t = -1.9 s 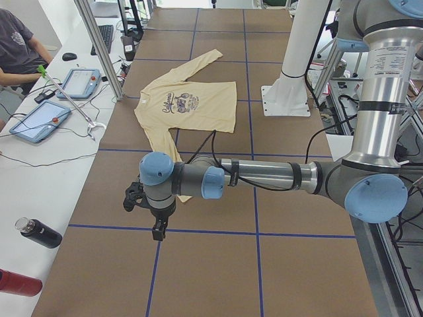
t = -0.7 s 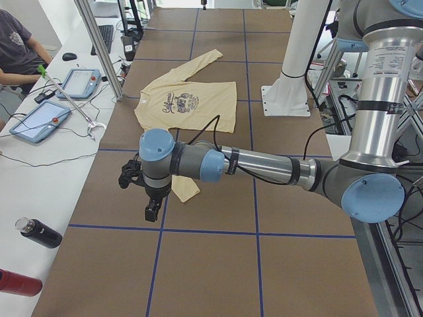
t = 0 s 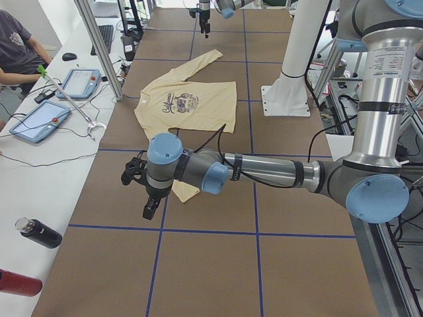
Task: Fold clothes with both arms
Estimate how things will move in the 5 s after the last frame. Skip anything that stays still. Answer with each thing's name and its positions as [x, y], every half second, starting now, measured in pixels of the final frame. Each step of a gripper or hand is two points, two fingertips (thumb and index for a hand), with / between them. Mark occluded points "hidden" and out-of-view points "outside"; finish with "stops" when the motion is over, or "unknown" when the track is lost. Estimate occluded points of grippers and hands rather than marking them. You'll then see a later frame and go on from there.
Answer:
hand on the right: outside outside outside [5, 32]/[5, 35] [20, 47]/[22, 51] [35, 61]/[38, 66] outside outside outside outside outside
robot's left gripper: [150, 215]/[161, 193] [148, 211]/[160, 190] [147, 210]/[159, 189] [146, 209]/[158, 188] stops
robot's right gripper: [208, 38]/[204, 34] [213, 50]/[209, 45] [216, 51]/[213, 47] [218, 53]/[215, 49] [217, 53]/[216, 51] [217, 52]/[217, 52] [219, 50]/[219, 50] [218, 50]/[218, 50] [207, 52]/[207, 52] [191, 46]/[191, 46] [167, 61]/[167, 61]

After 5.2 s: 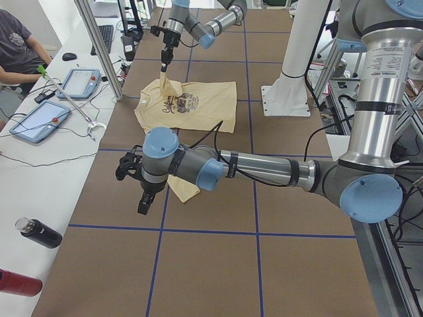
robot's left gripper: [145, 210]/[155, 188] [144, 209]/[153, 187] [143, 209]/[153, 187] [144, 209]/[153, 187] [143, 205]/[151, 183] [152, 195]/[154, 173] [171, 192]/[170, 173] [180, 198]/[179, 180] [182, 202]/[181, 187] [183, 205]/[183, 191] [184, 204]/[184, 191]
robot's right gripper: [164, 70]/[164, 70] [165, 88]/[165, 88] [166, 93]/[166, 93] [162, 92]/[163, 91] [161, 89]/[166, 88] [171, 83]/[176, 79] [188, 66]/[191, 60] [198, 51]/[199, 43] [201, 48]/[201, 41] stops

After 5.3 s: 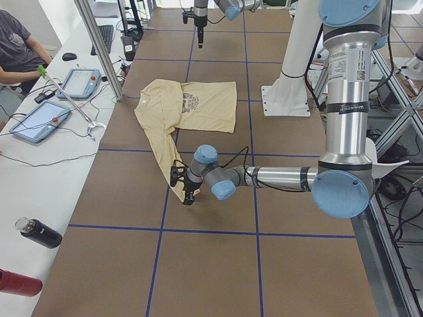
yellow long-sleeve shirt: [181, 118] [181, 118] [181, 118] [181, 118] [181, 118] [182, 117] [182, 115] [181, 110] [181, 104] stops
robot's left gripper: [185, 203]/[185, 191] [185, 204]/[185, 192] [185, 205]/[185, 193] [184, 202]/[184, 196] [183, 194]/[183, 194] [188, 172]/[188, 171] [177, 132]/[177, 132] [170, 93]/[170, 92] [175, 57]/[175, 56] [182, 64]/[182, 64] [185, 75]/[185, 75]
robot's right gripper: [201, 48]/[201, 41] [201, 48]/[201, 41] [201, 48]/[201, 41] [201, 48]/[201, 41] [201, 48]/[201, 41] [204, 47]/[204, 39] [209, 45]/[208, 37] stops

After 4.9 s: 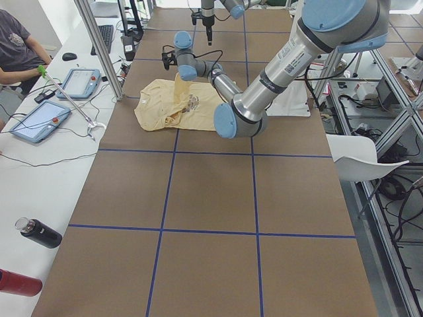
hand on the left: [46, 65]/[50, 67] [46, 65]/[50, 67] [46, 65]/[50, 67] [46, 65]/[50, 67] [46, 65]/[50, 67] [47, 62]/[51, 64] [47, 59]/[52, 61] [49, 56]/[54, 58] [54, 55]/[59, 55] [60, 53]/[64, 53] [64, 51]/[69, 50]
robot's left gripper: [182, 73]/[182, 73] [193, 78]/[193, 78] [198, 77]/[198, 77] [198, 80]/[197, 72] [199, 85]/[197, 70] [207, 94]/[204, 80] [211, 96]/[208, 81] stops
robot's right gripper: [211, 45]/[210, 37] [210, 46]/[209, 38] [210, 47]/[209, 39] [210, 47]/[209, 39] [211, 49]/[210, 42] [218, 61]/[218, 55] [234, 78]/[234, 72] [234, 81]/[234, 74] [233, 82]/[233, 75] [233, 85]/[232, 78] [234, 85]/[234, 78]

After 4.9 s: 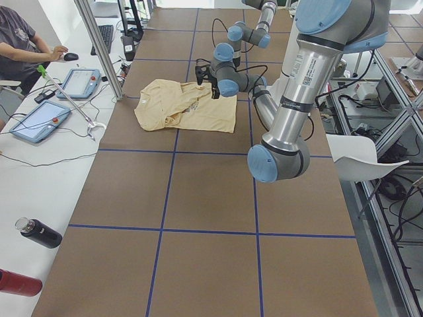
hand on the left: [63, 52]/[67, 51] [67, 47]/[72, 47] [71, 42]/[77, 42] [60, 52]/[65, 53] [46, 64]/[50, 66] [45, 65]/[49, 67] [45, 65]/[49, 67] [46, 64]/[50, 66] [50, 61]/[53, 63] [53, 58]/[56, 60] [55, 51]/[59, 52]
robot's left gripper: [213, 98]/[210, 83] [213, 97]/[211, 82] [213, 97]/[211, 82] [213, 97]/[211, 81] [214, 96]/[211, 81] [214, 97]/[211, 82] [222, 112]/[219, 98] [232, 126]/[229, 114] [231, 133]/[228, 122] stops
robot's right gripper: [234, 85]/[233, 78] [235, 86]/[235, 79] [236, 86]/[235, 79] [236, 86]/[236, 81] [237, 84]/[237, 83] [235, 82]/[235, 82] [231, 81]/[231, 81] [228, 79]/[228, 79] stops

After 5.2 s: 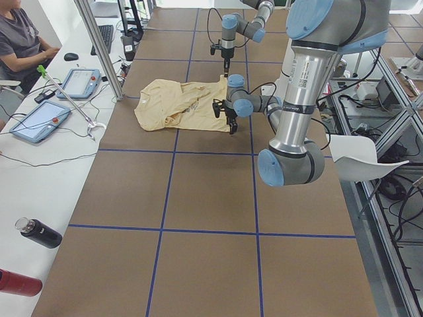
hand on the left: [56, 49]/[60, 50] [29, 25]/[30, 21] [19, 21]/[18, 16] [35, 51]/[38, 51] [44, 67]/[48, 69] stops
robot's left gripper: [231, 134]/[228, 125] [231, 132]/[229, 127] [231, 125]/[231, 124] [231, 117]/[231, 116] [236, 115]/[236, 115] [249, 115]/[249, 114] [243, 111]/[243, 111] [203, 104]/[203, 103] [180, 109]/[180, 109] [173, 118]/[173, 117] [167, 124]/[167, 124]
robot's right gripper: [227, 77]/[227, 77] [226, 77]/[226, 77] [226, 77]/[226, 77] [225, 73]/[225, 73] [235, 68]/[235, 68] [245, 70]/[245, 70] [231, 62]/[231, 62] [209, 57]/[209, 57] [188, 61]/[188, 61] [173, 68]/[174, 68] [173, 73]/[173, 73]

